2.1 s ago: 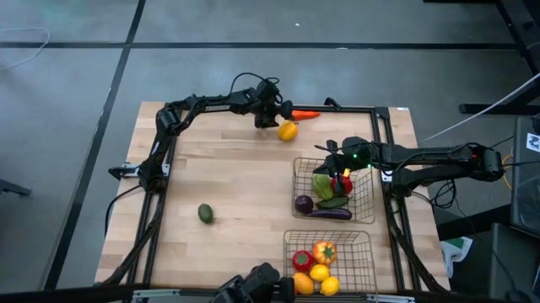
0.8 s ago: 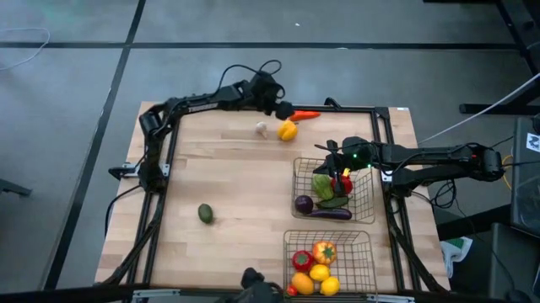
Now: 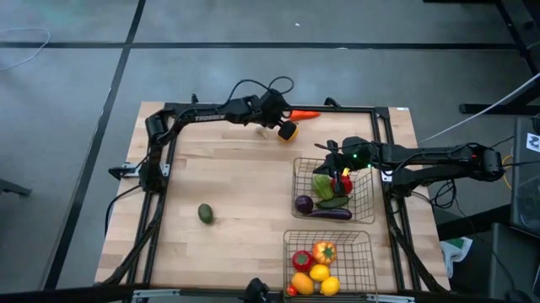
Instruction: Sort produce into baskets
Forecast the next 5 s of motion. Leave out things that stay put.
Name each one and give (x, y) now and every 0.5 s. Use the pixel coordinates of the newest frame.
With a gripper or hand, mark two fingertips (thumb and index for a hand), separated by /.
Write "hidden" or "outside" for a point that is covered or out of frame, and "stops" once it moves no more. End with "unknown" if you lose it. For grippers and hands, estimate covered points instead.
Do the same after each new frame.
hand on the left: outside outside (251, 296)/(242, 294) (252, 293)/(241, 290) (253, 290)/(243, 288) (255, 288)/(245, 285) (258, 288)/(248, 285) (260, 288)/(250, 285) (261, 299)/(256, 292) stops

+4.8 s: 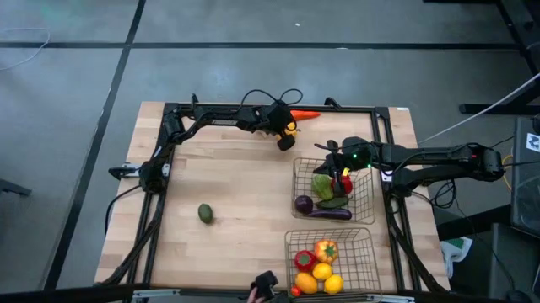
yellow bell pepper: (288, 130) (288, 130) (286, 125) (295, 149) (304, 172) (313, 195) (317, 198) (320, 202) stops
robot's left gripper: (286, 124)/(295, 139) (287, 124)/(293, 138) (286, 120)/(293, 134) (286, 133)/(291, 147) (301, 179)/(306, 195) (314, 188)/(318, 204) (311, 185)/(317, 204) (313, 184)/(320, 203) (313, 179)/(320, 190) (311, 150)/(316, 163) (296, 109)/(304, 123)

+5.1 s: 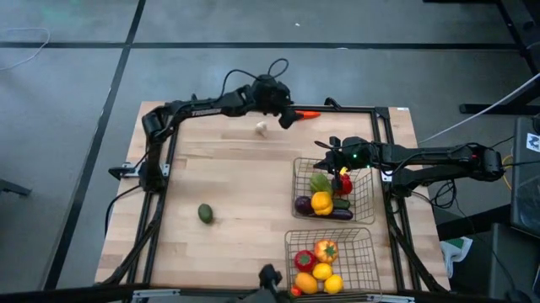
hand on the left: outside outside (271, 296)/(251, 285) (263, 294)/(244, 283) (254, 299)/(235, 289) outside outside outside outside outside outside
hand on the right: outside outside outside outside outside outside (325, 284)/(336, 256) (323, 281)/(334, 252) (321, 277)/(331, 250) (320, 276)/(328, 251) (318, 274)/(324, 250)
robot's left gripper: (295, 105)/(304, 118) (291, 94)/(300, 103) (288, 99)/(296, 105) (285, 96)/(293, 102) (274, 100)/(282, 108) (273, 104)/(280, 114) (276, 107)/(282, 119) (277, 111)/(282, 122) stops
robot's right gripper: (314, 166)/(314, 166) (309, 165)/(309, 165) (305, 144)/(305, 144) (305, 149)/(305, 149) (303, 133)/(307, 124) (306, 109)/(311, 99) (302, 111)/(305, 102) (303, 116)/(305, 107) (304, 117)/(306, 107) (302, 119)/(302, 110) (301, 118)/(300, 111)

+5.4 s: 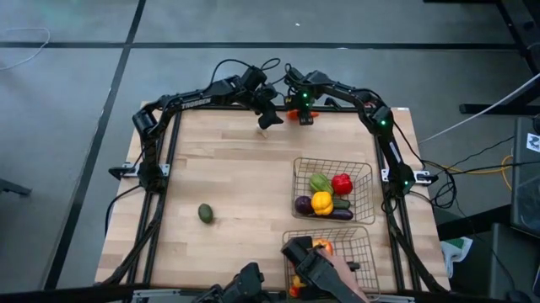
orange carrot: (302, 114) (303, 114) (304, 111) (305, 108) (311, 102) (320, 140) (322, 182) (320, 185) (313, 189) stops
hand on the right: (316, 273)/(321, 250) (317, 273)/(322, 251) (319, 274)/(323, 251) (322, 274)/(325, 252) (333, 281)/(337, 260) outside outside outside outside outside outside
robot's left gripper: (278, 111)/(283, 123) (278, 111)/(283, 123) (278, 111)/(283, 123) (278, 111)/(283, 123) (274, 104)/(279, 116) (262, 111)/(268, 123) (267, 119)/(271, 131) (264, 114)/(270, 128) (257, 107)/(267, 119) (248, 113)/(263, 120) (254, 118)/(268, 123)
robot's right gripper: (300, 117)/(299, 110) (301, 115)/(301, 111) (302, 115)/(301, 112) (303, 109)/(302, 105) (310, 98)/(310, 95) (320, 142)/(319, 138) (325, 184)/(323, 180) (325, 185)/(321, 179) (340, 185)/(335, 174) (346, 180)/(342, 167) (340, 180)/(337, 168)

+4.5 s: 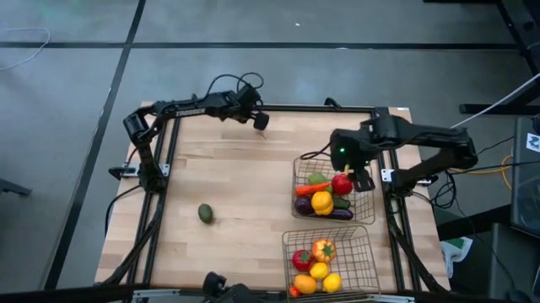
white garlic bulb: (262, 128) hidden hidden hidden hidden hidden (273, 125) (292, 157) (300, 171) (307, 183) (307, 183)
robot's left gripper: (248, 115)/(262, 121) (255, 119)/(269, 123) (254, 127)/(268, 132) (254, 125)/(268, 129) (257, 128)/(268, 131) (261, 131)/(269, 134) (270, 126)/(278, 129) (291, 155)/(297, 162) (305, 174)/(310, 183) (307, 181)/(312, 189) (308, 181)/(313, 189)

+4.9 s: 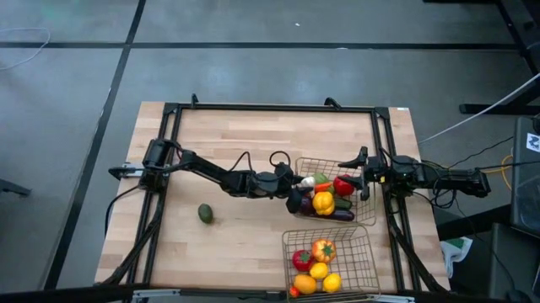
robot's left gripper: (308, 181)/(313, 189) (308, 180)/(313, 193) (309, 174)/(314, 190) (282, 156)/(287, 174) (227, 169)/(240, 176) (198, 191)/(219, 188) (191, 211)/(212, 202) (196, 220)/(216, 211) (197, 216)/(217, 210) stops

